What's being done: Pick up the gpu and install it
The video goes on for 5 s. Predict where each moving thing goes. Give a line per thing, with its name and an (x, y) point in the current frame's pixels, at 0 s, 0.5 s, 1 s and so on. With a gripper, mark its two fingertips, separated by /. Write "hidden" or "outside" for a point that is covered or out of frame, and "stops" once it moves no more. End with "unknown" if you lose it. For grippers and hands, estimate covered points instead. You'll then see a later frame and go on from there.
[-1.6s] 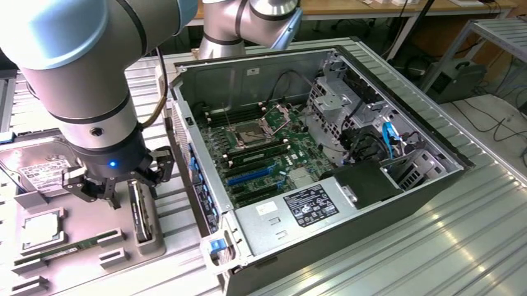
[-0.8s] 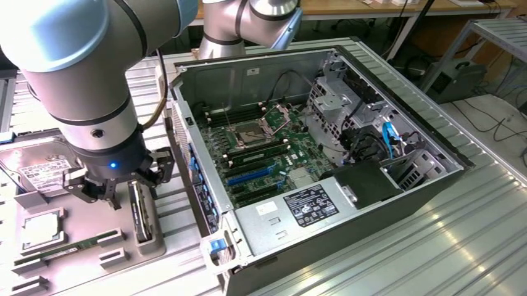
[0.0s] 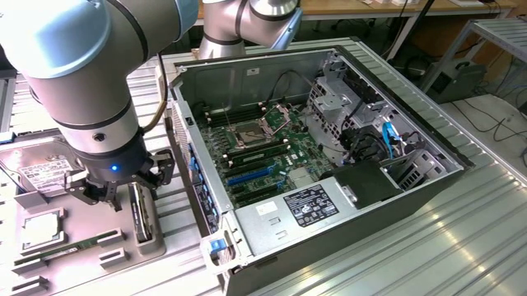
gripper: (153, 197)/(121, 206) (153, 197)/(121, 206) (154, 198)/(121, 208) (154, 199)/(122, 209) (154, 200)/(122, 209) (152, 201)/(125, 209) (149, 202)/(128, 209) (146, 203)/(131, 208) stops

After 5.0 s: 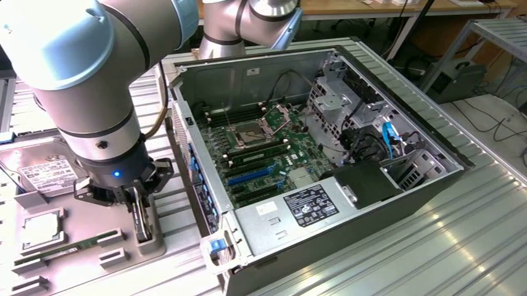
graphics card: (138, 206) (138, 205) (137, 205) (137, 204) (137, 203) (136, 201) (135, 198) (133, 195) (132, 193) (130, 190) (129, 187)
gripper: (145, 204)/(133, 208) (145, 203)/(133, 207) (144, 203)/(133, 206) (144, 201)/(132, 205) (143, 199)/(131, 203) (142, 197)/(130, 200) (141, 194)/(129, 198) (140, 192)/(128, 195) (139, 189)/(127, 193) (138, 187)/(125, 190) (137, 184)/(124, 187)

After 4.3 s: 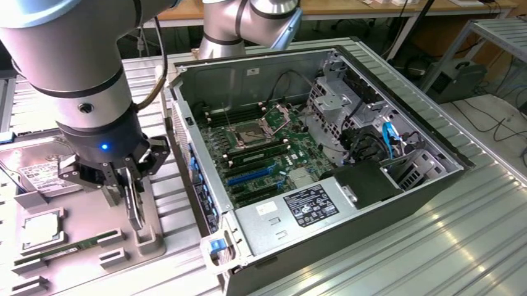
graphics card: (131, 192) (129, 189) (124, 177) (114, 152) (103, 128) (118, 110) (143, 106) (152, 105) (161, 103) (168, 102) (176, 101)
gripper: (139, 188)/(126, 191) (138, 185)/(125, 188) (137, 182)/(124, 186) (131, 165)/(116, 168) (120, 136)/(104, 139) (119, 109)/(100, 112) (150, 104)/(133, 106) (159, 102)/(142, 105) (166, 101)/(150, 104) (172, 100)/(156, 103) (179, 99)/(164, 101)

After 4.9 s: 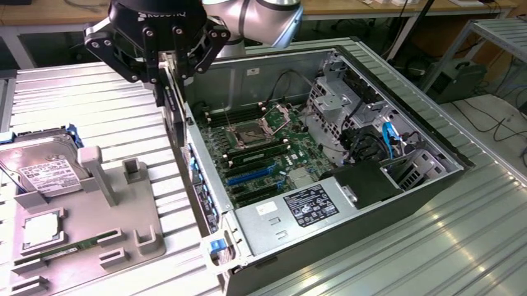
graphics card: (175, 101) (181, 100) (187, 99) (194, 98) (199, 97) (205, 97) (211, 96) (220, 95) (228, 94) (235, 92) (244, 91)
gripper: (178, 99)/(163, 101) (184, 98)/(168, 101) (190, 97)/(175, 99) (196, 96)/(181, 98) (202, 95)/(187, 97) (206, 94)/(192, 97) (211, 93)/(197, 96) (219, 92)/(205, 95) (228, 91)/(215, 93) (235, 90)/(222, 92) (242, 88)/(229, 90)

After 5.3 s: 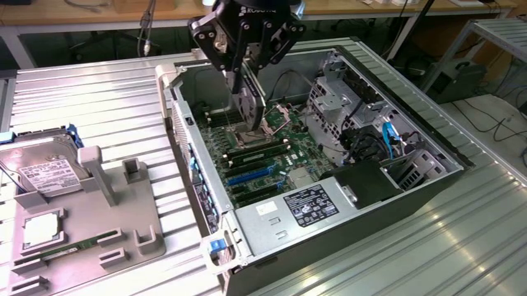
graphics card: (250, 90) (259, 89) (267, 88) (272, 87) (278, 86) (283, 85) (288, 84) stops
gripper: (248, 87)/(235, 90) (255, 86)/(243, 88) (265, 85)/(253, 87) (270, 84)/(258, 86) (275, 83)/(264, 85) (281, 82)/(269, 84) (286, 81)/(275, 83) stops

